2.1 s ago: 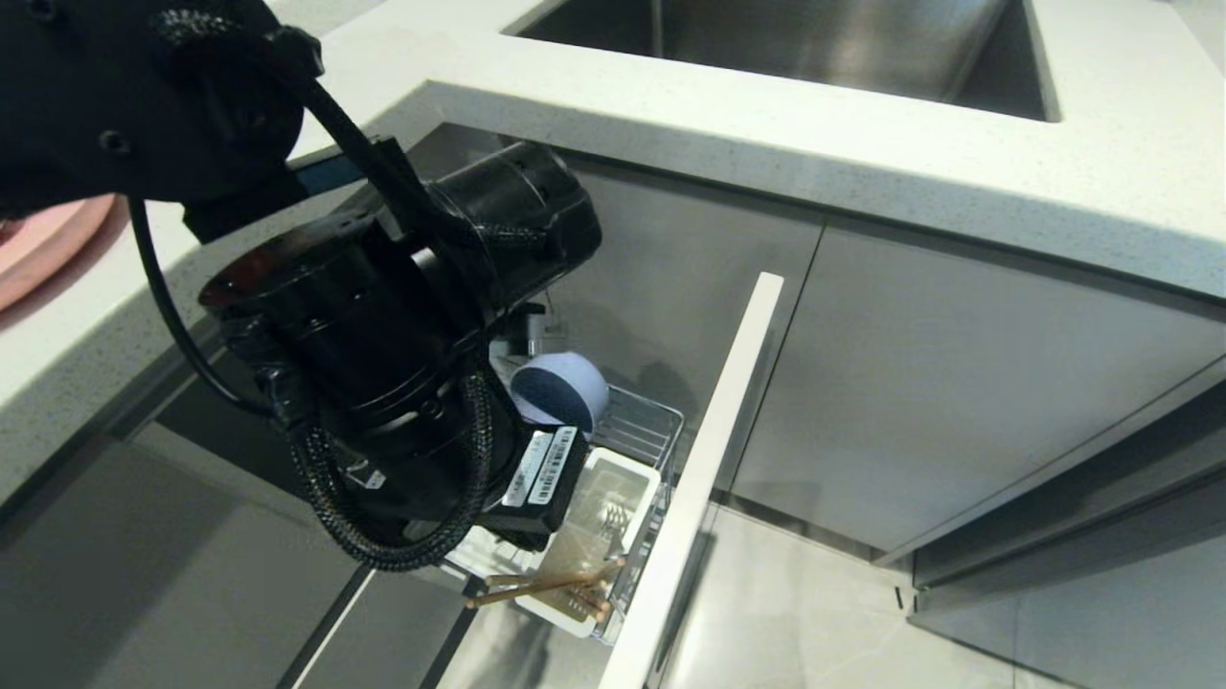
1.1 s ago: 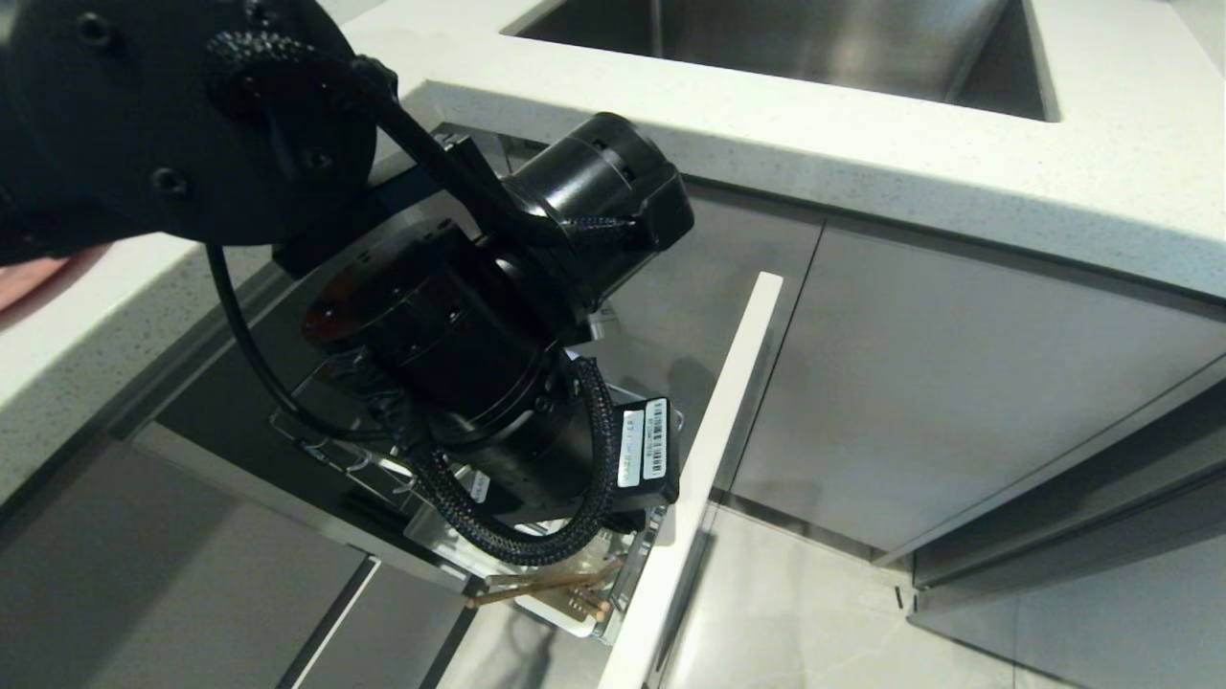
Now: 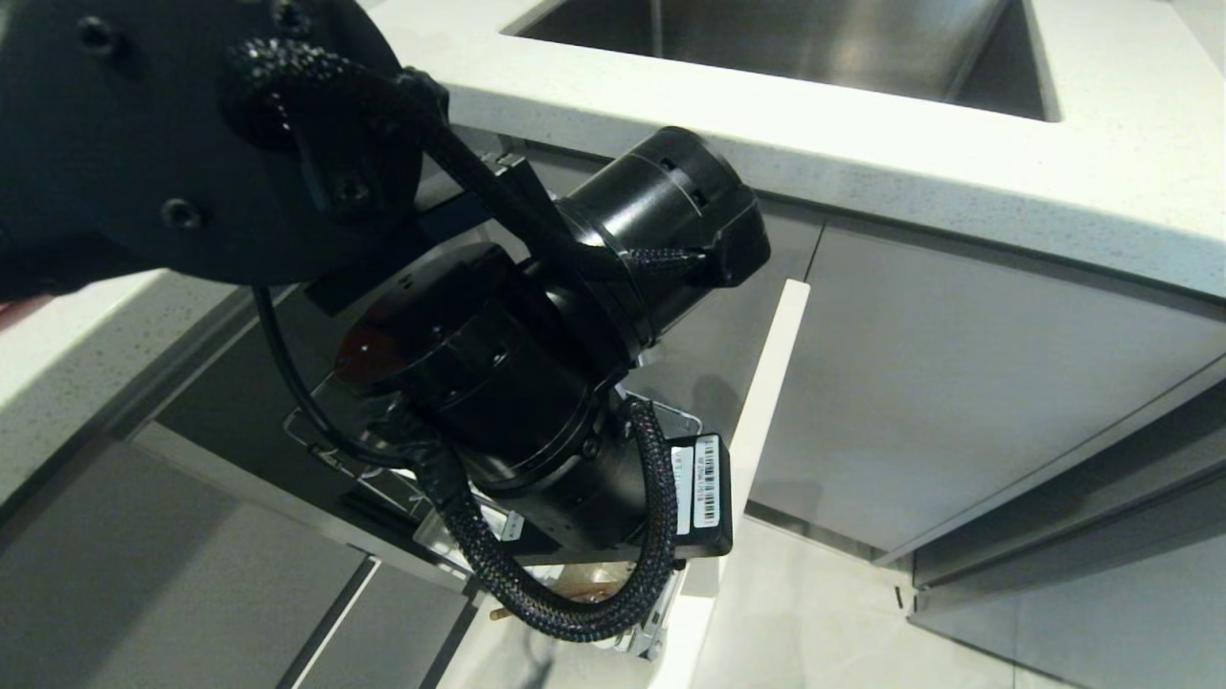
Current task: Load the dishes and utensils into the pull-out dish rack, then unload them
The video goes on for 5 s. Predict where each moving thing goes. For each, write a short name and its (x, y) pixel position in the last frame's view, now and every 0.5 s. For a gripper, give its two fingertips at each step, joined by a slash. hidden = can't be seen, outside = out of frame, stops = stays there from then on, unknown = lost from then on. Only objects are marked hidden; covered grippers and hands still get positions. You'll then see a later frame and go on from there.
robot's left gripper: (670, 567)/(673, 567) (676, 579)/(679, 579) (609, 494)/(612, 494) (389, 253)/(392, 251) outside outside outside outside outside outside outside

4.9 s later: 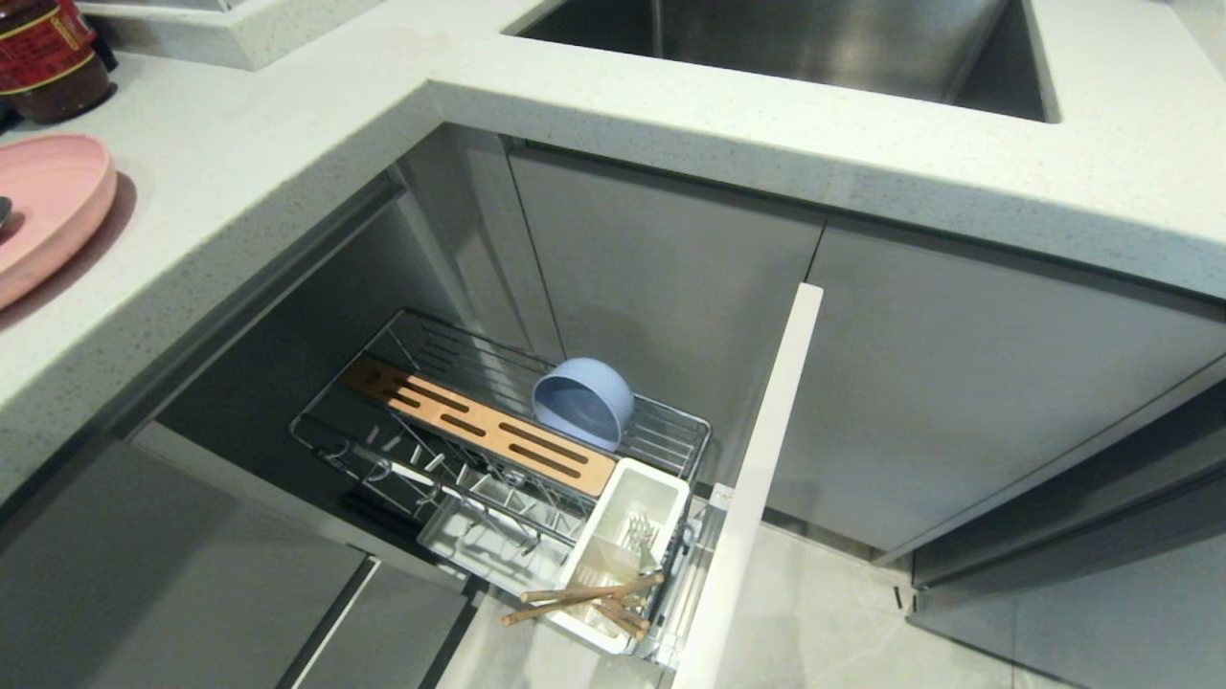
robot's left gripper: outside outside outside outside outside outside outside outside outside outside (41, 137)/(40, 133)

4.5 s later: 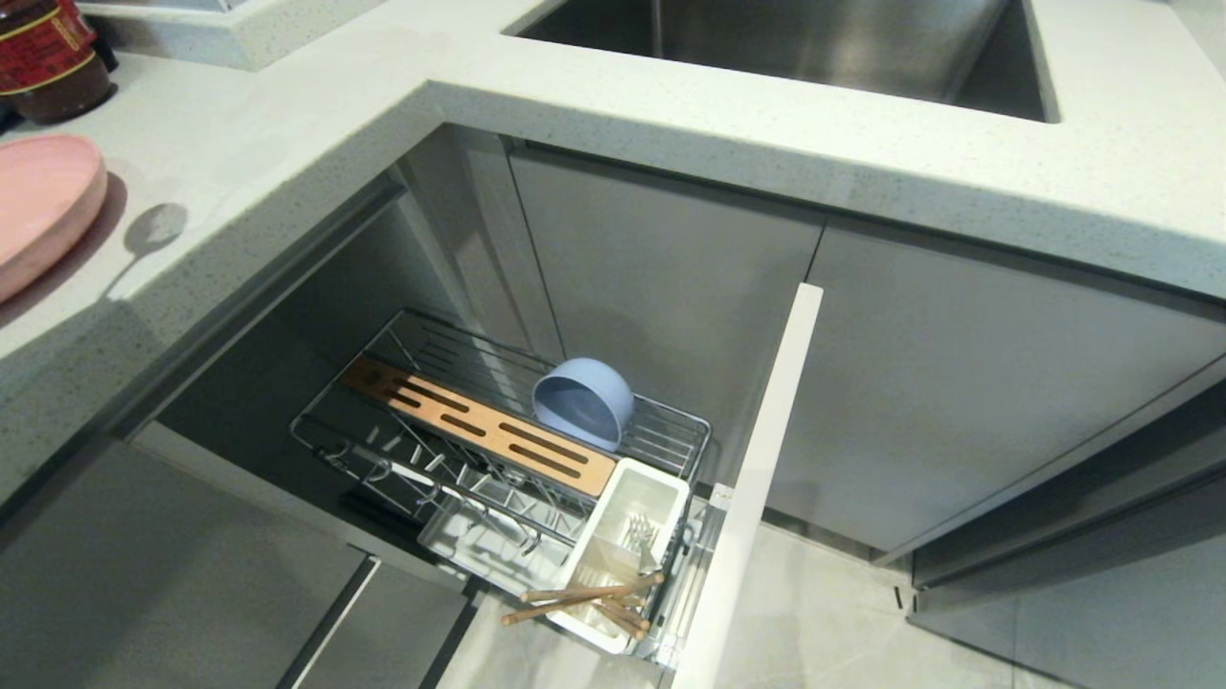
metal spoon: hidden hidden hidden (221, 440) (275, 504) (380, 539) (470, 574) (533, 572) (579, 572) (592, 561) (591, 559)
robot's left gripper: outside (51, 152)/(50, 147) (153, 365)/(153, 366) (230, 467)/(231, 469) (331, 516)/(334, 518) (419, 553)/(423, 555) (494, 596)/(498, 598) (562, 591)/(566, 591) (590, 588)/(594, 589) (603, 579)/(607, 580) (605, 571)/(609, 572)

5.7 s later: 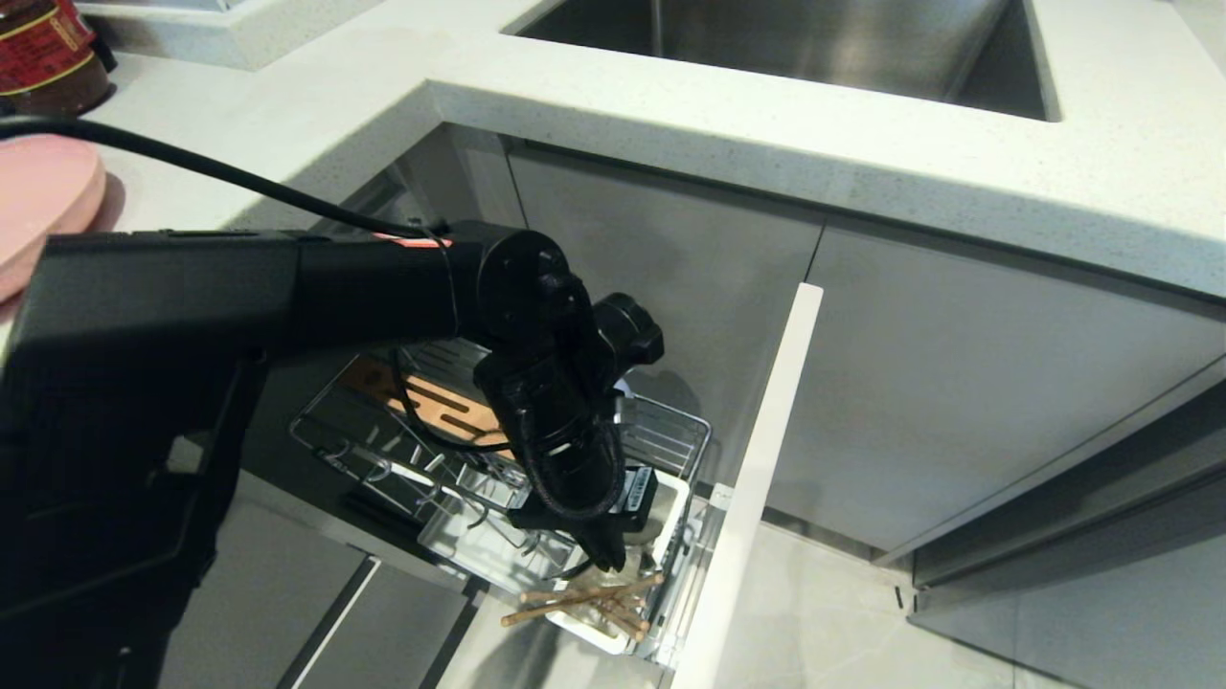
robot's left gripper: (611, 570)/(615, 570) (613, 571)/(617, 571) (595, 570)/(635, 573) (571, 557)/(654, 562) (545, 520)/(608, 523) (470, 430)/(473, 430) (135, 244)/(137, 243) outside outside outside/(52, 156) outside/(145, 174)

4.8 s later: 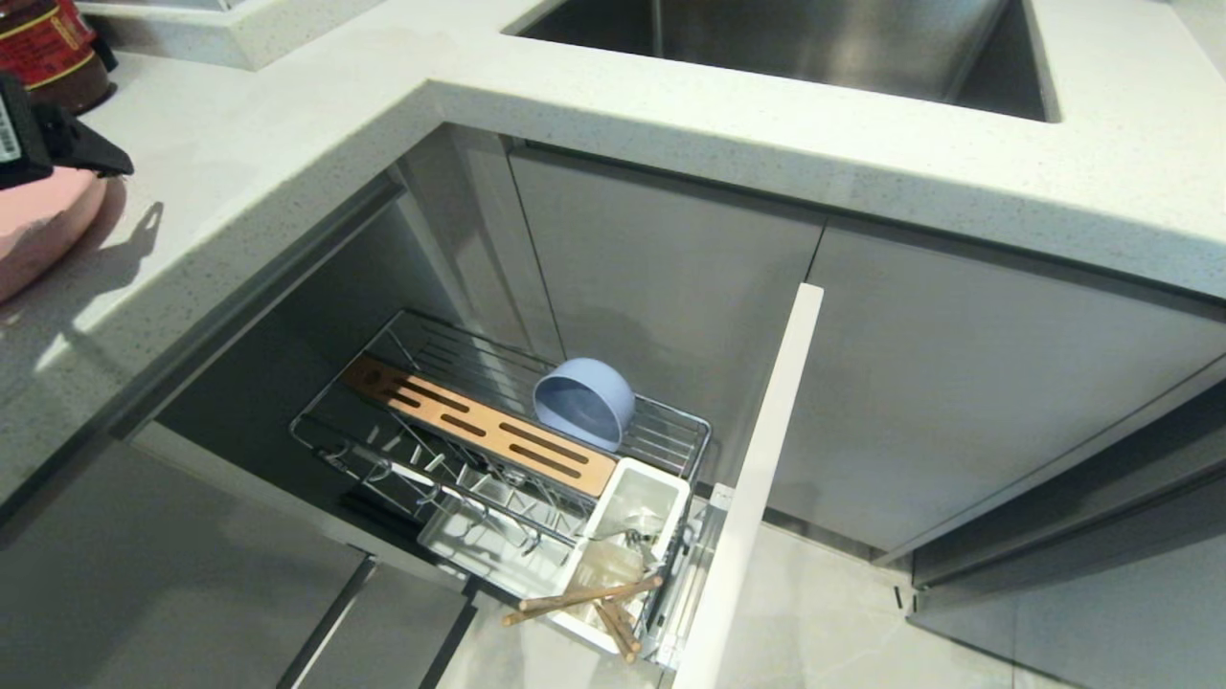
pink plate: (21, 218) (21, 218) (21, 218) (17, 218) hidden hidden hidden (6, 92) (76, 83) (182, 133) (308, 248)
robot's left gripper: outside/(111, 165) outside/(169, 181) (1, 211)/(180, 186) (54, 205)/(128, 195) (67, 193)/(83, 191) outside outside outside outside outside (285, 52)/(286, 47)

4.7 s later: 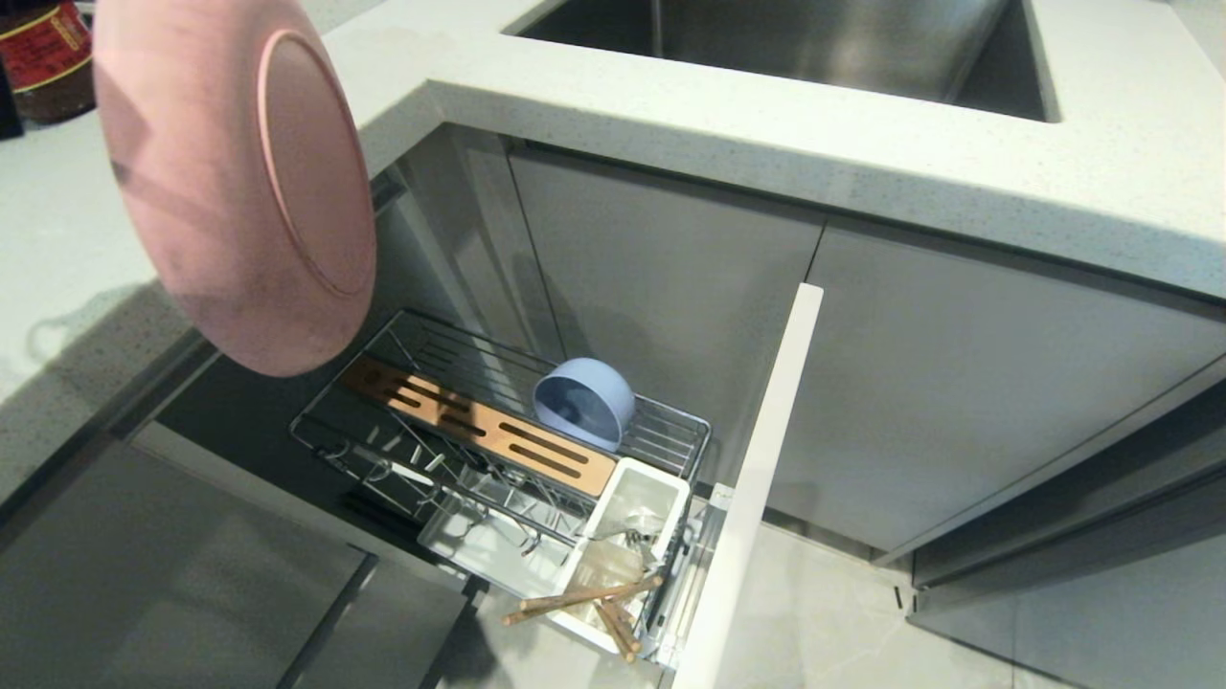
pink plate: (234, 167) (373, 319) (447, 427) (478, 444) (498, 446) (507, 445) (511, 443) (508, 439) (506, 428) (503, 432) (501, 452)
robot's left gripper: outside (357, 152)/(359, 147) (425, 282)/(427, 278) (462, 325)/(464, 322) (472, 329)/(474, 326) (478, 325)/(479, 323) (481, 332)/(482, 329) (475, 335)/(476, 333) (466, 317)/(467, 314) (460, 328)/(461, 326) (454, 349)/(455, 347)

